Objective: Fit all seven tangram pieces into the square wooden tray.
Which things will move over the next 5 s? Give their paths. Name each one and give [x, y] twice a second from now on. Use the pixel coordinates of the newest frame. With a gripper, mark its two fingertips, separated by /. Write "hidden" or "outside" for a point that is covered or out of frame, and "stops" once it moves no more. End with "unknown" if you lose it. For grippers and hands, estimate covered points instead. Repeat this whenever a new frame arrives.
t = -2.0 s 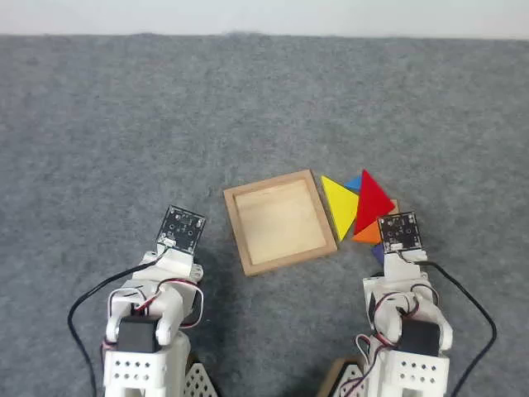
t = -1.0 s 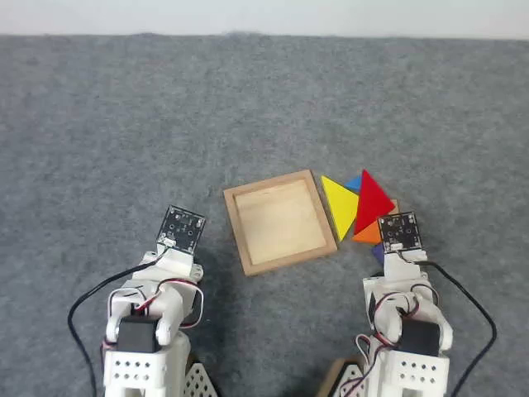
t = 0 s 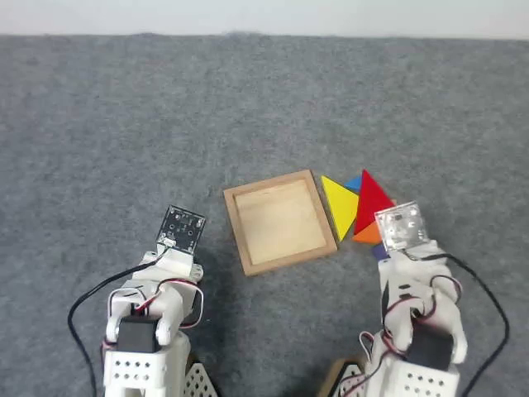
red triangle: [372, 203] [372, 203] [372, 203] [372, 203] [372, 202] [374, 204] [376, 208] [385, 206] [393, 210] [397, 208] [398, 191]
orange parallelogram: [379, 234] [379, 234] [379, 234] [379, 234] [379, 235] [381, 237] [381, 238] [383, 239] [384, 246] stops
dark purple triangle: [388, 254] [388, 254] hidden [388, 254] [389, 255] [392, 257] [392, 257] [393, 259] [394, 265] stops
right gripper: [395, 261]/[402, 260] [374, 212]/[385, 209] [353, 194]/[382, 187] [356, 198]/[388, 192] [358, 199]/[393, 194] [361, 196]/[394, 191] [364, 201]/[396, 197] [368, 207]/[398, 203] [379, 210]/[408, 208] [380, 209]/[406, 207] [384, 191]/[408, 189]

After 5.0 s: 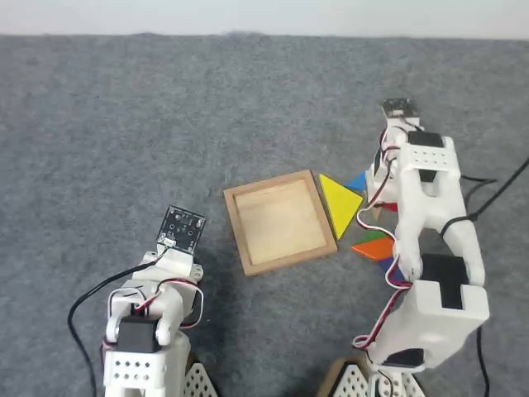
red triangle: [398, 191] [356, 195] [315, 199] [279, 205] [268, 217] [270, 216] [264, 222] [258, 227] [254, 228] stops
right gripper: [384, 191]/[408, 189] [344, 197]/[367, 192] [304, 203]/[326, 195] [270, 211]/[291, 199] [258, 223]/[281, 209] [280, 212]/[303, 199] [279, 212]/[301, 201] [289, 209]/[311, 200] [311, 201]/[335, 193] [332, 194]/[359, 187] [331, 202]/[361, 195]

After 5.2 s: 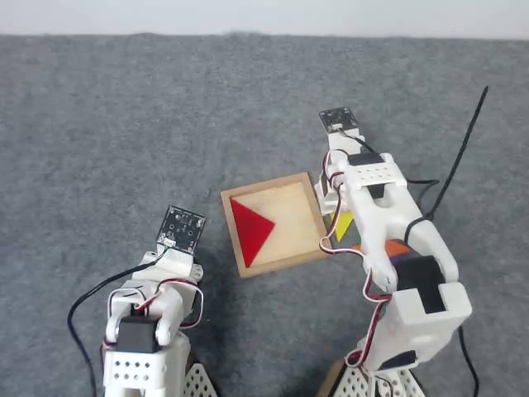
yellow triangle: [340, 205] [341, 211] [338, 205] [338, 196] [339, 190] [341, 187] [341, 185] [341, 184] [343, 183] [345, 181] [347, 181]
right gripper: [331, 205]/[361, 198] [328, 214]/[361, 203] [332, 209]/[362, 198] [342, 194]/[371, 182] [342, 186]/[370, 172] [332, 191]/[358, 173] [333, 191]/[358, 171] [334, 192]/[355, 169] [336, 190]/[357, 167] [338, 188]/[359, 166] [340, 187]/[362, 166]

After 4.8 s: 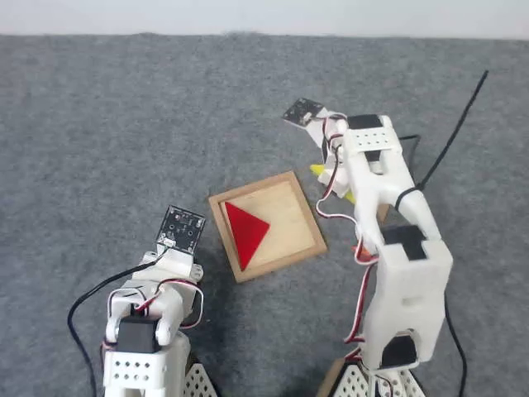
yellow triangle: [347, 180] [348, 182] [349, 183] [350, 184] [351, 189] [354, 189] [353, 189] [349, 190] [341, 190] [338, 189] [335, 194]
right gripper: [340, 187]/[361, 165] [340, 188]/[362, 167] [341, 189]/[363, 169] [341, 191]/[364, 170] [341, 190]/[368, 177] [344, 184]/[373, 176] [346, 185]/[374, 177] [337, 191]/[366, 182] [325, 192]/[355, 182] [323, 196]/[354, 184] [325, 197]/[356, 186]

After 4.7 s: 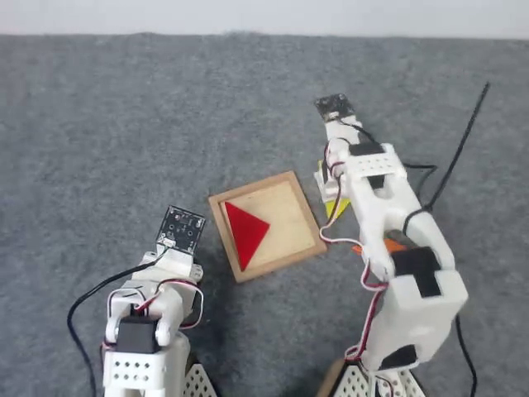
yellow triangle: [338, 189] [332, 198] [333, 204] [340, 206] [342, 209] [346, 210] [350, 211] [352, 212] [352, 210] stops
right gripper: [332, 193]/[362, 183] [320, 200]/[351, 188] [318, 204]/[349, 191] [326, 206]/[357, 195] [328, 212]/[359, 201] [331, 216]/[362, 204] [339, 221]/[370, 210] [337, 222]/[368, 210] [333, 217]/[364, 206] [333, 206]/[364, 193] [335, 202]/[366, 188]

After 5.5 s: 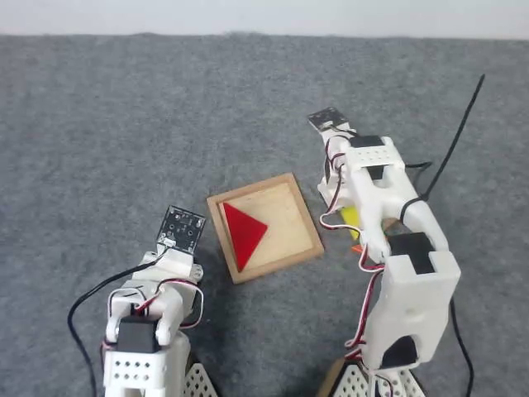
yellow triangle: [355, 206] [356, 207] [358, 214] [359, 215] [358, 216] [354, 219] [352, 218] [350, 217] [349, 215] stops
right gripper: [338, 206]/[369, 192] [341, 204]/[371, 191] [345, 207]/[376, 194] [343, 214]/[374, 203] [341, 216]/[372, 205] [337, 220]/[368, 208] [336, 220]/[366, 208] [335, 219]/[366, 208] [334, 218]/[365, 207] [331, 218]/[363, 207] [330, 218]/[361, 207]

